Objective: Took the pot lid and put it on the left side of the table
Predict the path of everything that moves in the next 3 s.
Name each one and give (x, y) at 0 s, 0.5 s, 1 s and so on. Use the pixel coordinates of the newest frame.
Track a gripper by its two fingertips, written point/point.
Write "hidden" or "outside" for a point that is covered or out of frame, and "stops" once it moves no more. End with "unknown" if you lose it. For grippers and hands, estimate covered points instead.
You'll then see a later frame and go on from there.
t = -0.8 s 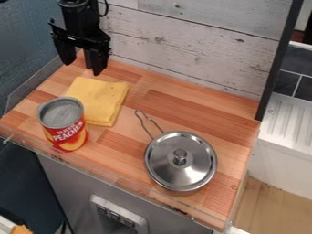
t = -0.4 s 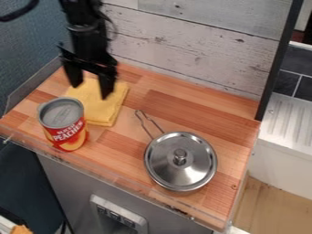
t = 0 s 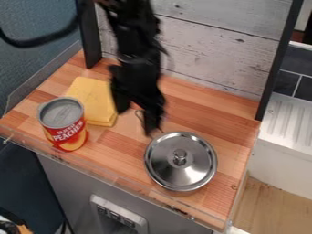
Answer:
steel pot lid: (180, 160) (176, 156) (172, 153) (168, 150) (141, 129) (108, 104) (88, 89)
steel pot with wire handle: (178, 161) (175, 161) (172, 162) (168, 162) stops
black robot gripper: (121, 113)/(149, 135) (135, 122)/(157, 140) (148, 132)/(165, 145) (162, 142)/(173, 150) (138, 124)/(148, 130) (105, 99)/(114, 104) (85, 84)/(94, 88)

